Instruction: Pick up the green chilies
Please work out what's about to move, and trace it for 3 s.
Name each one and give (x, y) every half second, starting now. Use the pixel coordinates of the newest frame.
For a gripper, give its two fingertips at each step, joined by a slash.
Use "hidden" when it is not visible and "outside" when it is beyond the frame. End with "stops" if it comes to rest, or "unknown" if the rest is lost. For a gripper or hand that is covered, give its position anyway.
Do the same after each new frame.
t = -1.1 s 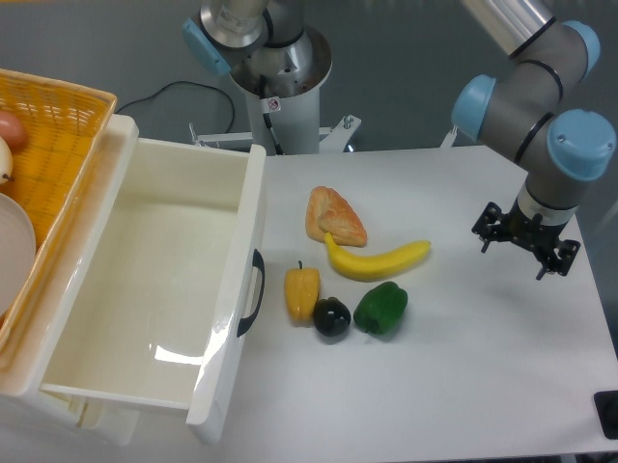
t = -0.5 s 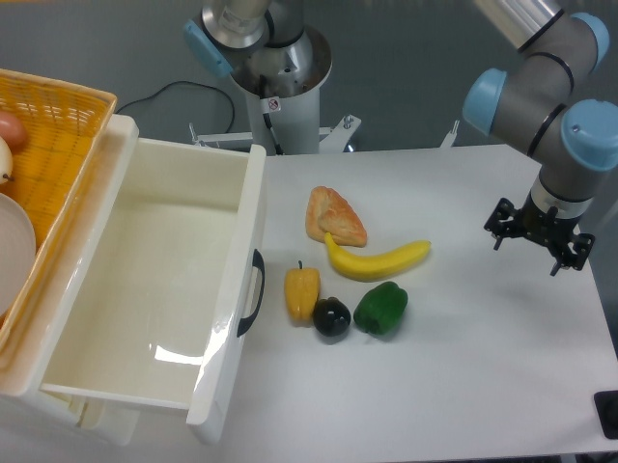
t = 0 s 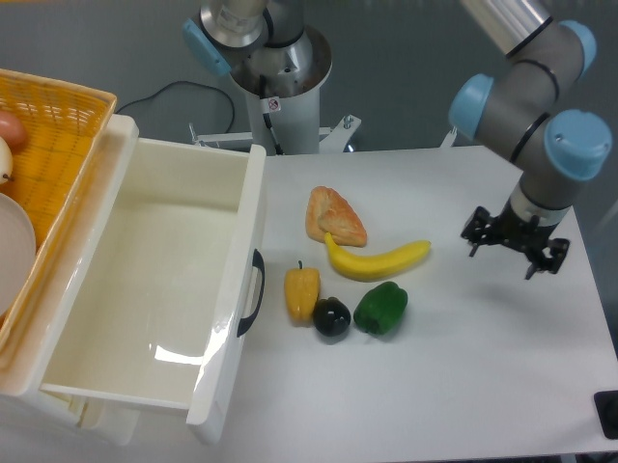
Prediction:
green bell pepper: (380, 309) (380, 309) (380, 309) (380, 309) (380, 309) (380, 309) (395, 307)
gripper: (524, 271)/(472, 251) (483, 293)/(435, 269) (448, 309)/(403, 282) (428, 306)/(385, 278) (413, 311)/(371, 281) (408, 317)/(368, 288) (397, 309)/(386, 301)

